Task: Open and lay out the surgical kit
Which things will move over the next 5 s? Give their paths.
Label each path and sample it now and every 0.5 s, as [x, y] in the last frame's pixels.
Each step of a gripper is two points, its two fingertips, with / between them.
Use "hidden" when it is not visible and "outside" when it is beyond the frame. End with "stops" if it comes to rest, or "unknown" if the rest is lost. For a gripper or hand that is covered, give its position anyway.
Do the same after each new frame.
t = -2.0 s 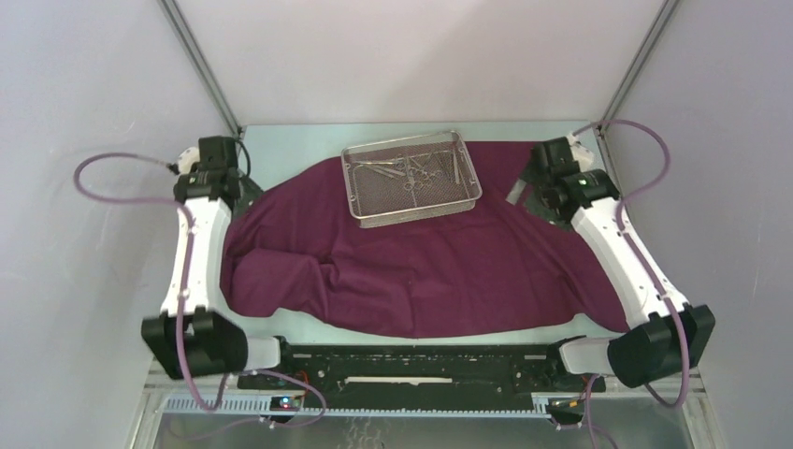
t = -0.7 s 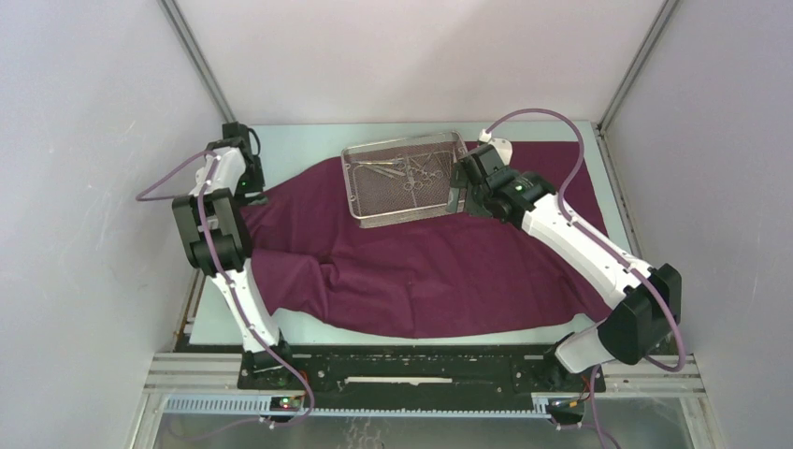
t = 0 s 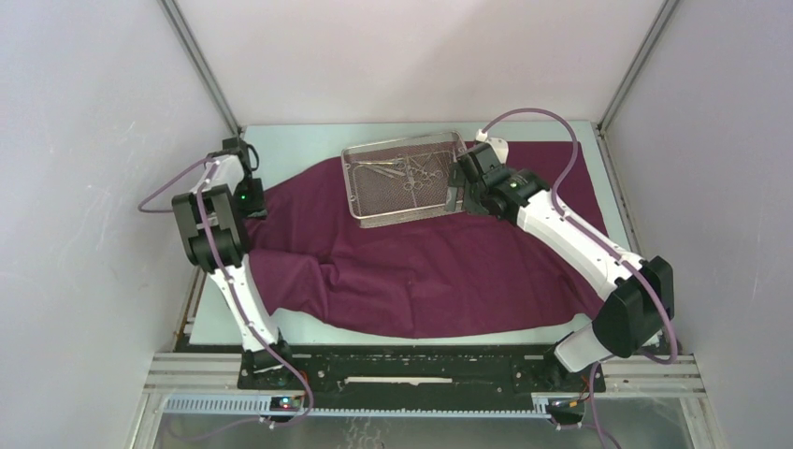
left gripper: [265, 216]/[265, 203] [266, 195]/[266, 190] [265, 171]/[266, 166] [259, 165]/[264, 150] [249, 169]/[263, 137] [242, 165]/[261, 124] [244, 162]/[265, 120] [247, 176]/[269, 135] [246, 230]/[265, 192] [240, 242]/[255, 213] [234, 239]/[244, 221]
right gripper: [449, 210]/[475, 215] [449, 205]/[472, 210] [461, 173]/[483, 180] [490, 139]/[512, 150] [550, 137]/[572, 157] [571, 140]/[592, 167] [562, 147]/[586, 171] [540, 150]/[567, 167] [501, 136]/[526, 148] [486, 137]/[512, 147] [481, 143]/[507, 153]

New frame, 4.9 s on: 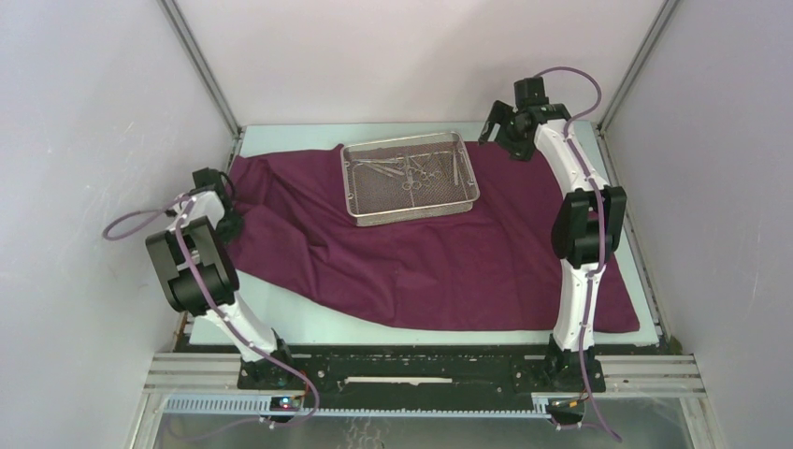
metal mesh tray of surgical instruments: [410, 177] [410, 177] [410, 177] [410, 177] [410, 177] [410, 177] [410, 177] [410, 177] [410, 177] [419, 174] [435, 170]
left gripper: [234, 239]/[244, 221] [232, 238]/[240, 224] [229, 237]/[237, 226] [226, 239]/[231, 229] [221, 244]/[226, 237] [213, 253]/[216, 247] [208, 258]/[212, 252] [207, 263]/[211, 256] [217, 269]/[223, 259] [230, 215]/[238, 200] [244, 176]/[255, 163]
right gripper: [481, 143]/[507, 153] [480, 143]/[507, 153] [478, 143]/[506, 153] [476, 142]/[503, 151] [474, 140]/[500, 150] [464, 151]/[488, 159] [456, 173]/[475, 176] [464, 179]/[473, 181] [467, 180]/[473, 181] [476, 181]/[483, 182] [492, 180]/[498, 181]

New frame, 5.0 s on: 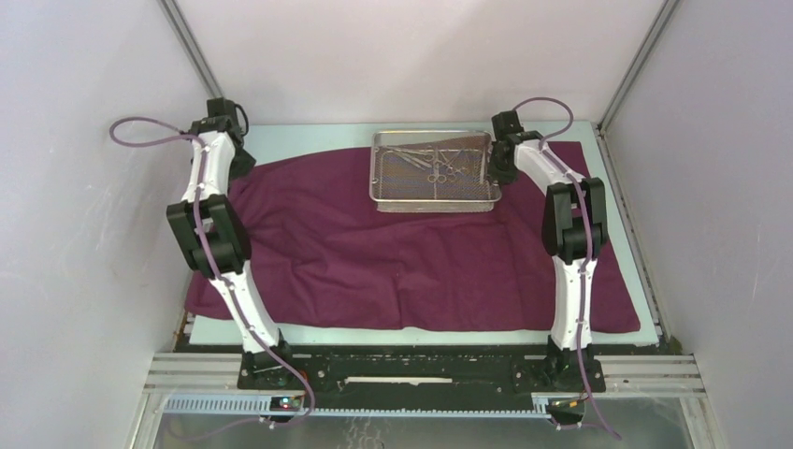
metal mesh tray of surgical instruments: [435, 170] [463, 165] [478, 161] [465, 162] [444, 173] [427, 179] [415, 185] [405, 186] [401, 186] [399, 184] [420, 180]
left gripper: [244, 176]/[255, 162] [252, 178]/[265, 160] [253, 188]/[271, 164] [256, 187]/[270, 166] [258, 178]/[264, 165] [242, 155]/[246, 148] [229, 140]/[232, 135] [222, 124]/[226, 119] [224, 131]/[233, 108] [223, 159]/[240, 130] [230, 172]/[253, 139]
right gripper: [492, 180]/[498, 181] [518, 180]/[524, 181] [531, 180]/[538, 182] [518, 179]/[525, 180] [504, 179]/[511, 180] [488, 182]/[495, 183] [475, 187]/[482, 188] [466, 186]/[473, 188] [461, 186]/[468, 187] [459, 183]/[467, 184] [484, 169]/[499, 175]

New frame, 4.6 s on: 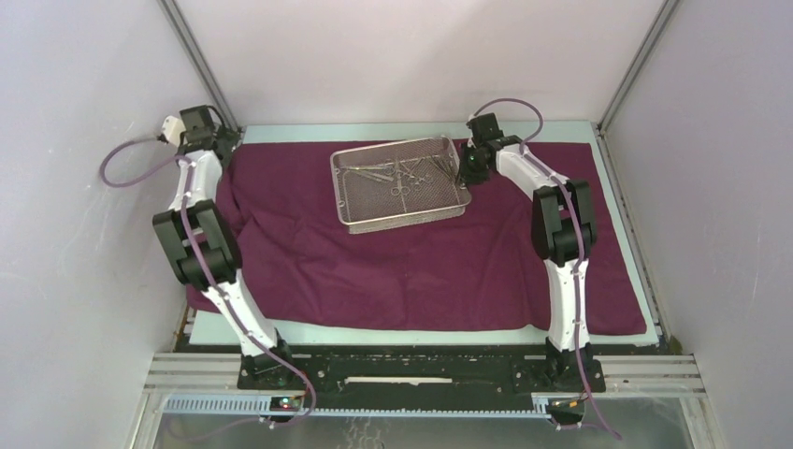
metal mesh tray of surgical instruments: [399, 184] [423, 179] [447, 175] [447, 175] [447, 175] [447, 175] [432, 176] [406, 178] [389, 180] stops
left gripper: [223, 164]/[240, 135] [232, 173]/[255, 139] [240, 182]/[270, 144] [249, 182]/[279, 144] [258, 182]/[288, 145] [266, 181]/[297, 145] [271, 181]/[302, 145] [271, 182]/[302, 146] [271, 187]/[304, 151] [279, 195]/[312, 161] [286, 204]/[320, 171]
right gripper: [458, 182]/[467, 184] [488, 166]/[504, 173] [517, 150]/[541, 163] [511, 150]/[534, 162] [504, 149]/[527, 162] [497, 149]/[520, 161] [478, 152]/[501, 164] [464, 150]/[488, 162] [484, 143]/[508, 155] [520, 149]/[543, 160] [557, 155]/[578, 166]

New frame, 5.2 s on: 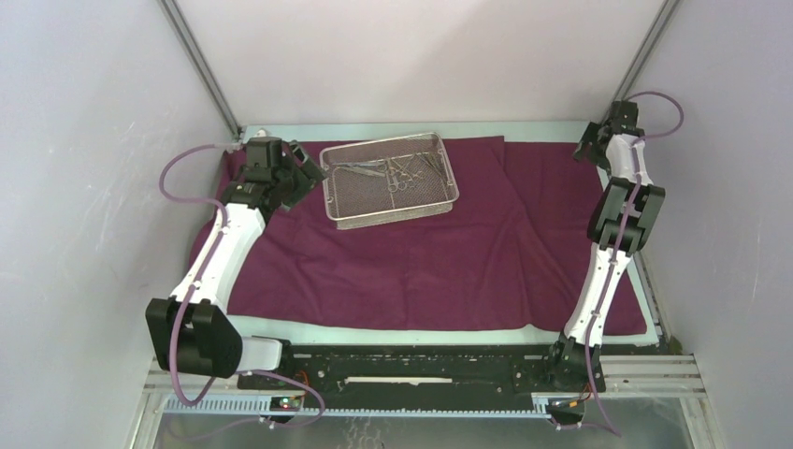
left gripper: [290, 208]/[323, 176] [290, 208]/[323, 176] [290, 208]/[323, 176] [290, 208]/[323, 176] [290, 208]/[323, 176] [290, 208]/[323, 176] [291, 208]/[324, 176] [291, 208]/[325, 176] [291, 247]/[323, 213] [290, 289]/[322, 253] [292, 301]/[314, 259]
right gripper: [575, 158]/[595, 169] [575, 164]/[593, 173] [576, 170]/[592, 177] [581, 174]/[589, 177] [587, 168]/[593, 171] [597, 169]/[603, 172] [582, 165]/[596, 172] [567, 160]/[589, 172] [558, 197]/[579, 214] [550, 235]/[569, 259] [573, 243]/[592, 273]

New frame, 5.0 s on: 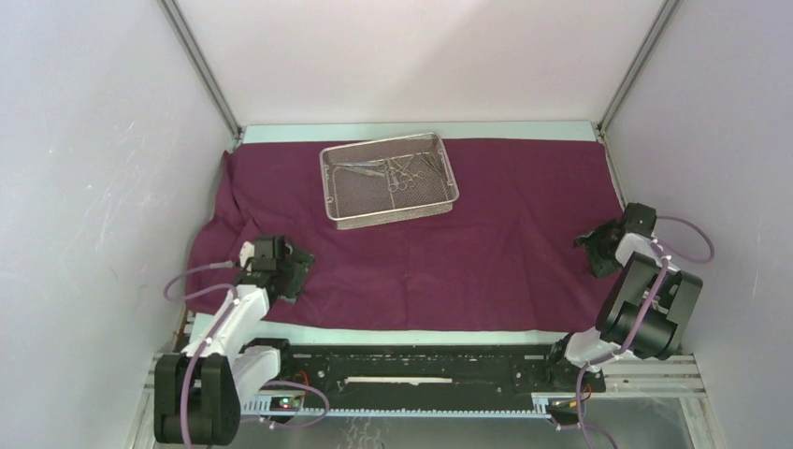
left gripper: [292, 301]/[313, 259] [291, 317]/[309, 273] [268, 291]/[297, 246] [248, 293]/[270, 251] [231, 302]/[241, 264] [223, 285]/[234, 247] [215, 267]/[228, 229] [209, 229]/[228, 196] [204, 252]/[216, 227] [205, 269]/[214, 253] [202, 281]/[209, 271]
right gripper: [575, 243]/[593, 274] [588, 250]/[611, 283] [501, 198]/[525, 213] [462, 191]/[484, 198] [440, 196]/[462, 200] [442, 187]/[464, 190] [444, 177]/[465, 181] [438, 183]/[459, 186] [438, 190]/[460, 193] stops

